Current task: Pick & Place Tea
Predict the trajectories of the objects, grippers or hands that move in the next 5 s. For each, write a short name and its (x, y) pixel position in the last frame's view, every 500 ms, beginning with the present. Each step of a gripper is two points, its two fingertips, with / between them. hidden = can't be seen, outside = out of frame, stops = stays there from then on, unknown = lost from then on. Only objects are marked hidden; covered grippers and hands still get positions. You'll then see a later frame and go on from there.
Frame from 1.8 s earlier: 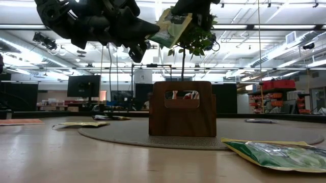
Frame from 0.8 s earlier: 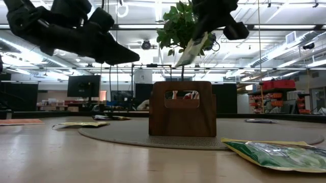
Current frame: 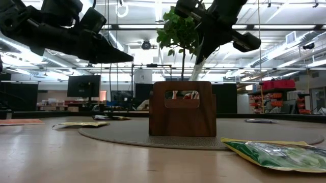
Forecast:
green and yellow tea packet: (196, 73) (193, 85) (191, 95) (188, 96) hidden hidden hidden hidden hidden hidden hidden
green lemon-lime tea packet: (282, 155) (282, 155) (282, 155) (282, 155) (282, 155) (282, 155) (282, 155) (282, 155) (284, 155) (283, 154) (290, 159)
robot's left gripper: (133, 59)/(132, 59) (133, 57)/(133, 57) (133, 57)/(133, 57) (133, 58)/(133, 58) (133, 59)/(132, 59) (133, 59)/(132, 59) (133, 58)/(132, 57) (128, 39)/(124, 35) (126, 36)/(119, 31) stops
robot's right gripper: (198, 64)/(198, 64) (195, 72)/(195, 72) (191, 83)/(191, 83) (192, 83)/(192, 83) (185, 79)/(192, 83) (195, 62)/(201, 68) (238, 47)/(235, 55) (318, 98)/(299, 105) outside/(299, 138) outside/(300, 142) (320, 149)/(307, 145)

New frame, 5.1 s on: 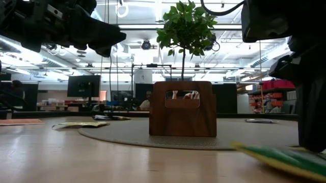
green lemon-lime tea packet: (292, 161) (293, 160) (293, 160) (294, 159) (295, 152) (296, 145) (276, 119) (268, 114) (252, 107) (237, 101) (230, 97)
robot's left gripper: (126, 36)/(120, 32) (126, 36)/(120, 32) (126, 36)/(120, 32) (126, 36)/(120, 32) (126, 36)/(120, 32) (126, 37)/(120, 33) (125, 38)/(120, 32) (117, 10)/outside (147, 36)/(127, 11) (183, 54)/(168, 24) (193, 51)/(183, 23)
robot's right gripper: (316, 148)/(312, 147) (302, 107)/(299, 109) (317, 109)/(282, 117) outside/(319, 151) outside/(325, 177) (298, 138)/(297, 138) (262, 77)/(262, 77) (253, 72)/(253, 72) (241, 62)/(241, 62) (235, 57)/(235, 57) (227, 50)/(227, 50)

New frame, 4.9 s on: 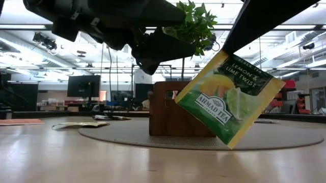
green lemon-lime tea packet: (231, 98) (229, 96) (227, 91) (230, 87) (235, 77) (239, 47) (240, 31) (251, 45) (245, 52) (223, 51) (211, 67)
robot's left gripper: (193, 50)/(181, 20) (205, 70)/(200, 50) (210, 70)/(208, 64) (210, 65)/(210, 65) (211, 56)/(211, 55) (214, 26)/(214, 26) (213, 15)/(213, 14) (209, 38)/(207, 34) (180, 22)/(175, 14) (122, 39)/(118, 36) (112, 40)/(108, 38)
robot's right gripper: (228, 51)/(228, 51) (225, 48)/(225, 48) (221, 44)/(221, 44) (226, 39)/(224, 40) outside/(254, 3) outside/(252, 16) (249, 1)/(248, 11) (254, 15)/(254, 16) (264, 32)/(264, 32) (222, 34)/(222, 34) (190, 54)/(190, 54)

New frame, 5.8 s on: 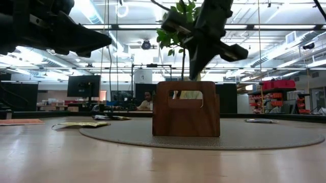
green lemon-lime tea packet: (191, 93) (182, 93) (172, 92) (175, 99) (177, 106) stops
robot's left gripper: (111, 41)/(108, 39) (111, 41)/(108, 39) (111, 41)/(108, 39) (111, 41)/(108, 39) (111, 43)/(108, 40) (111, 43)/(108, 40) (111, 44)/(108, 41) (108, 58)/(105, 56) (108, 71)/(106, 68) (85, 105)/(80, 104) (72, 99)/(65, 100)
robot's right gripper: (192, 78)/(192, 78) (178, 78)/(178, 78) (164, 74)/(166, 76) (164, 77)/(171, 82) (158, 67)/(172, 77) (166, 28)/(178, 37) (164, 2)/(170, 23) outside/(211, 16) (222, 30)/(218, 40) (224, 49)/(219, 58) (222, 45)/(216, 54)

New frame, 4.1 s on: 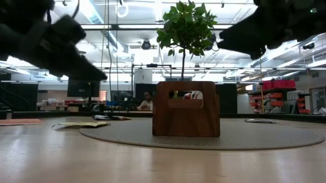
yellow and green tea packet: (83, 125) (83, 125) (83, 125) (83, 125) (84, 123) (91, 111) (112, 79) (141, 43) (160, 27) (173, 25) (186, 23)
robot's left gripper: (107, 78)/(105, 75) (81, 106)/(76, 105) (72, 101)/(65, 101) (72, 118)/(56, 122) (68, 128)/(63, 129) (69, 112)/(69, 112) (87, 78)/(87, 78) (124, 39)/(123, 39) (136, 25)/(136, 25) (141, 24)/(141, 23) (141, 30)/(137, 23)
robot's right gripper: (221, 35)/(218, 44) (224, 41)/(218, 51) (222, 46)/(216, 55) (221, 49)/(216, 57) (220, 52)/(216, 59) (220, 53)/(216, 60) (213, 35)/(208, 41) (204, 22)/(197, 29) (179, 25)/(175, 29) (173, 24)/(172, 25) (190, 34)/(190, 34)

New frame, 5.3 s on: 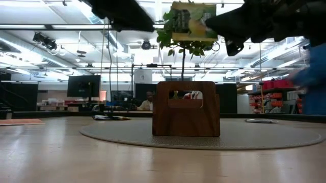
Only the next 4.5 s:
yellow and green tea packet: (194, 22) (192, 20) (190, 14) (188, 18) (185, 24) (179, 38) (178, 46) (176, 58) (172, 72) (170, 82)
robot's left gripper: (153, 30)/(152, 25) (164, 27)/(165, 20) (166, 29)/(167, 22) (171, 25)/(171, 20) (171, 25)/(171, 25) (165, 38)/(165, 38) (163, 46)/(163, 46) (162, 52)/(162, 52) (158, 60)/(158, 60) (159, 69)/(159, 69)
robot's right gripper: (206, 24)/(206, 24) (203, 25)/(203, 25) (202, 15)/(202, 15) (199, 19)/(199, 19) (199, 29)/(198, 32) (218, 47)/(215, 51) (231, 52)/(227, 56) (233, 56)/(230, 60) (232, 57)/(229, 62) (229, 56)/(227, 61)

